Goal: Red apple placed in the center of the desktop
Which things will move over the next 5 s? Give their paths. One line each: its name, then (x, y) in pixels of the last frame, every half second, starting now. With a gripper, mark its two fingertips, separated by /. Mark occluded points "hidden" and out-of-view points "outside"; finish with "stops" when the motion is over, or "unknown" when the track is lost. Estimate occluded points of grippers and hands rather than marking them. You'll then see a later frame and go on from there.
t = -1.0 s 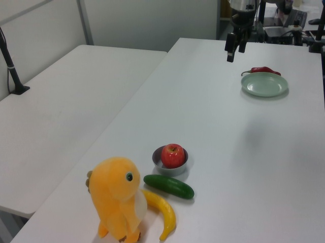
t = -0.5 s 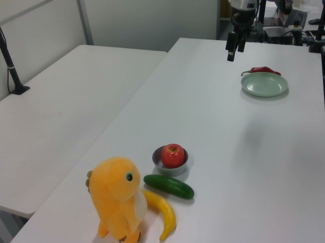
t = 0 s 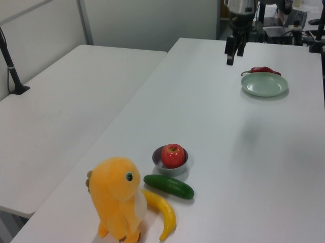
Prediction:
red apple: (173, 156) (173, 156) (173, 156) (173, 156) (173, 156) (172, 157) (172, 157) (171, 157) (165, 144) (177, 119) (201, 93)
gripper: (239, 57)/(230, 65) (218, 74)/(208, 83) (187, 98)/(177, 107) (176, 121)/(167, 132) (175, 133)/(168, 146) (173, 145)/(168, 160) (173, 146)/(168, 161) (171, 146)/(167, 158) (166, 137)/(162, 148) (169, 105)/(163, 115) (202, 83)/(197, 94)

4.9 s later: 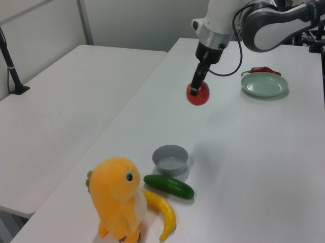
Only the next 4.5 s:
red apple: (198, 93) (214, 95) (211, 107) (206, 112) (207, 116) (228, 116) (246, 115) (250, 115) stops
gripper: (197, 84)/(192, 94) (214, 86)/(209, 96) (211, 99)/(207, 109) (206, 104)/(202, 114) (206, 105)/(202, 117) (207, 102)/(201, 116) (213, 86)/(207, 100) (217, 80)/(210, 93) (229, 74)/(221, 87) (242, 56)/(233, 66)

